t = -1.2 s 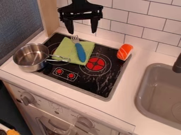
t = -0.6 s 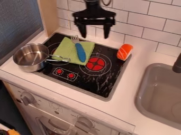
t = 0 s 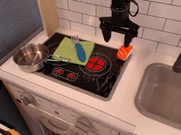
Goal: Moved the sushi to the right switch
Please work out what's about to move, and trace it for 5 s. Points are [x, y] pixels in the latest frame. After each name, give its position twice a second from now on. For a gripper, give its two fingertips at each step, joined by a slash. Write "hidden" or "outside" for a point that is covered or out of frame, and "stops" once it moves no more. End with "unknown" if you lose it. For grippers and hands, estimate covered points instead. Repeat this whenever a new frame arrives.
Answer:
orange salmon sushi: [125, 52] [125, 52] [126, 53] [128, 54] [128, 54] [127, 50] [120, 40] [99, 50] [85, 64] [80, 74] [80, 79]
black robot gripper: [107, 42]/[126, 47] [114, 44]/[132, 49] [120, 49]/[135, 55] [124, 53]/[136, 58] [124, 53]/[136, 58] [123, 49]/[135, 55] [116, 39]/[128, 45] [95, 49]/[107, 54] [81, 62]/[93, 68] [76, 72]/[87, 78] [74, 78]/[87, 85]

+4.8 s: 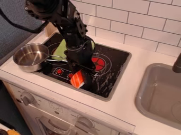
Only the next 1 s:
black robot gripper: [76, 78]/[87, 84] [73, 77]/[88, 86] [75, 71]/[90, 80]

